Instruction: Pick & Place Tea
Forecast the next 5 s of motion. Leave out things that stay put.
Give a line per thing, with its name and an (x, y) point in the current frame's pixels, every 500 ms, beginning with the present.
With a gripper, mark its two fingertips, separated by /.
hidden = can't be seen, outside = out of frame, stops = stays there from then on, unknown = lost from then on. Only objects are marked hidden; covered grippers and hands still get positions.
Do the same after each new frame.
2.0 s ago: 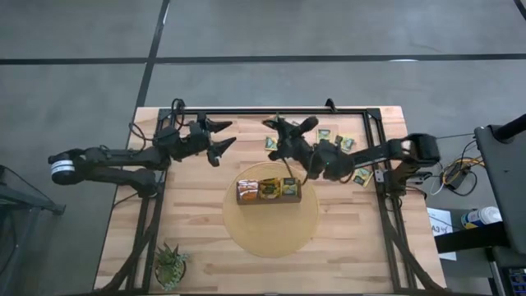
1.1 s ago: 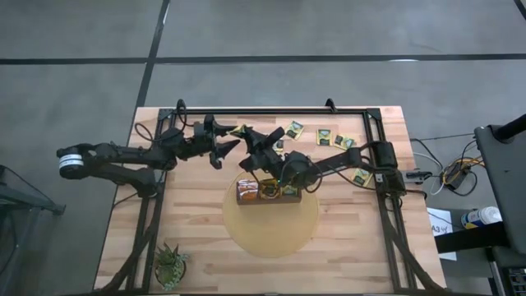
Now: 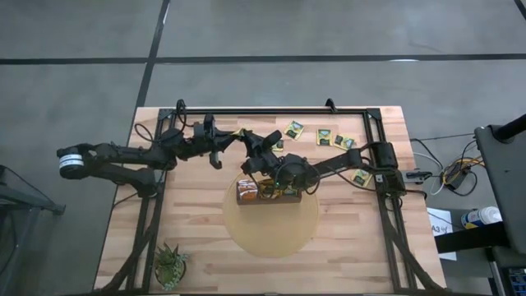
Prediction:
green and yellow tea packet: (240, 132) (244, 131) (246, 146) (249, 153) (253, 158) (255, 157) (256, 153) (262, 146) (270, 139) (268, 141) (266, 142)
robot's left gripper: (239, 133)/(239, 134) (240, 132)/(240, 132) (242, 146)/(242, 146) (248, 153)/(248, 153) (255, 157)/(255, 157) (256, 156)/(256, 156) (256, 154)/(256, 159) (247, 142)/(248, 153) (239, 131)/(240, 142) (256, 136)/(256, 147) (255, 139)/(255, 140)
robot's right gripper: (244, 130)/(245, 128) (251, 125)/(258, 117) (260, 158)/(260, 142) (257, 162)/(257, 149) (259, 163)/(259, 151) (261, 154)/(261, 154) (261, 154)/(261, 154) (266, 143)/(266, 143) (277, 141)/(277, 141) (266, 141)/(266, 141) (266, 142)/(266, 142)

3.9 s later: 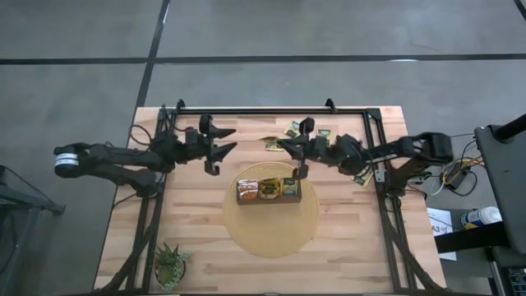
green and yellow tea packet: (270, 139) (268, 140) (266, 142) (264, 145) (260, 154) (259, 157) (260, 156) (287, 175) (291, 182) (290, 187) (290, 189)
robot's left gripper: (235, 130)/(237, 142) (255, 136)/(255, 147) (255, 139)/(255, 139) (259, 144)/(259, 144) (260, 150)/(260, 150) (259, 153)/(259, 153) (260, 151)/(260, 153) (256, 141)/(257, 151) (258, 140)/(260, 150) (259, 139)/(260, 149) (257, 143)/(258, 153)
robot's right gripper: (278, 141)/(278, 140) (266, 141)/(266, 141) (266, 142)/(266, 142) (262, 148)/(262, 143) (267, 163)/(268, 150) (262, 159)/(262, 155) (264, 157)/(264, 157) (288, 176)/(288, 176) (291, 184)/(291, 184) (292, 186)/(292, 186) (292, 188)/(291, 180)

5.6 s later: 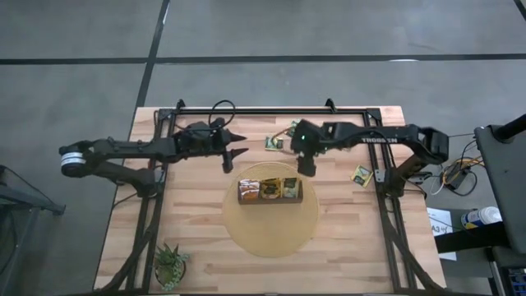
green and yellow tea packet: (274, 144) (274, 144) (275, 144) (275, 144) (276, 145) (277, 146) hidden hidden hidden (256, 139) (247, 150)
robot's left gripper: (246, 139)/(249, 148) (236, 133)/(239, 142) (236, 132)/(239, 141) (236, 132)/(239, 141) (236, 132)/(239, 141) (236, 132)/(239, 141) (236, 132)/(239, 141) (236, 132)/(239, 141) (236, 132)/(239, 140) (240, 140)/(240, 147) (240, 139)/(237, 143)
robot's right gripper: (296, 160)/(298, 151) (286, 142)/(290, 136) (277, 145)/(280, 138) (282, 147)/(283, 143) (282, 144)/(282, 144) (282, 153)/(283, 150) (282, 159)/(281, 150) (282, 154)/(282, 153) (274, 151)/(274, 151) (269, 143)/(269, 143) (253, 154)/(253, 154)

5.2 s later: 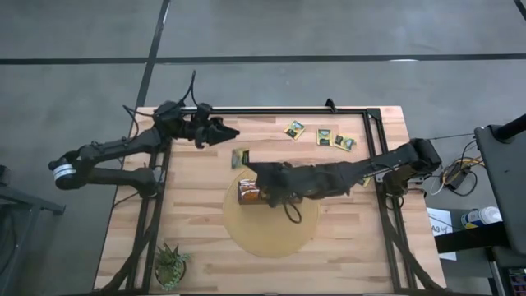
green and yellow tea packet: (240, 158) (240, 160) (238, 156) (237, 154) (243, 142) (245, 137) (247, 138) (249, 139) (251, 140) (282, 157) (291, 187)
robot's left gripper: (239, 133)/(236, 136) (240, 137)/(236, 140) (241, 151)/(235, 154) (239, 157)/(238, 158) (245, 147)/(245, 147) (248, 137)/(248, 138) (248, 138)/(248, 138) (252, 140)/(252, 141) (253, 140)/(253, 142) (249, 129)/(253, 141) (248, 127)/(252, 139)
robot's right gripper: (250, 163)/(250, 163) (250, 164)/(250, 164) (250, 159)/(250, 159) (251, 152)/(251, 152) (262, 134)/(261, 129) (262, 144)/(262, 129) (250, 145)/(250, 132) (251, 141)/(251, 139) (254, 142)/(254, 142) (282, 157)/(282, 157) (293, 185)/(293, 185)

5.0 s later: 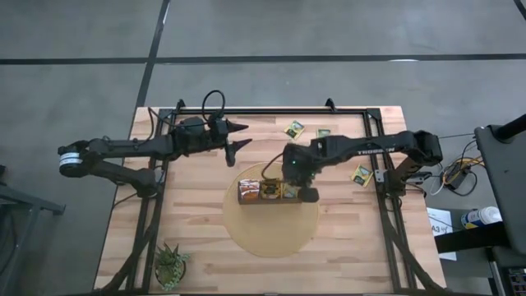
green and yellow tea packet: (294, 130) (294, 130) (294, 130) (294, 130) (294, 130) (295, 130) (296, 131) (297, 131) (291, 129) (279, 125) (268, 120)
robot's left gripper: (248, 127)/(252, 139) (248, 127)/(252, 139) (248, 127)/(252, 139) (248, 128)/(252, 139) (247, 130)/(251, 142) (245, 137)/(248, 148) (244, 138)/(247, 149) (244, 138)/(247, 149) (243, 132)/(248, 142) (242, 116)/(248, 126) (254, 117)/(259, 128)
robot's right gripper: (293, 185)/(293, 185) (294, 189)/(294, 188) (296, 191)/(296, 191) (294, 193)/(294, 189) (295, 180)/(293, 169) (296, 144)/(299, 133) (298, 128)/(303, 121) (297, 130)/(298, 127) (285, 122)/(285, 122) (281, 109)/(281, 109) (274, 111)/(274, 111)

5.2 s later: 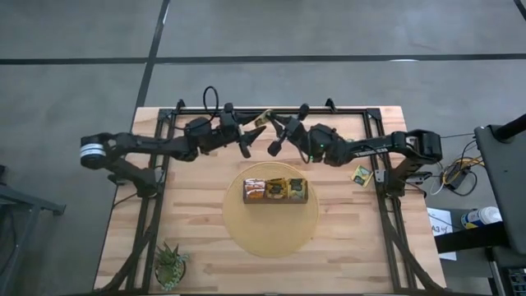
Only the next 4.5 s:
green and yellow tea packet: (263, 118) (258, 123) (252, 136) (254, 148) (256, 150) (258, 150) (262, 145) (266, 140) (261, 142) (257, 148)
robot's left gripper: (260, 115)/(265, 126) (262, 123)/(262, 123) (249, 134)/(249, 134) (254, 149)/(254, 149) (255, 150)/(255, 150) (252, 144)/(252, 153) (246, 128)/(249, 140) (255, 133)/(256, 145) (265, 138)/(265, 144) (262, 147)/(262, 147)
robot's right gripper: (268, 114)/(269, 114) (266, 118)/(267, 117) (260, 152)/(260, 138) (258, 157)/(259, 145) (259, 150)/(259, 150) (263, 150)/(263, 150) (277, 136)/(277, 136) (273, 139)/(273, 139) (262, 144)/(262, 144) (260, 153)/(261, 145)

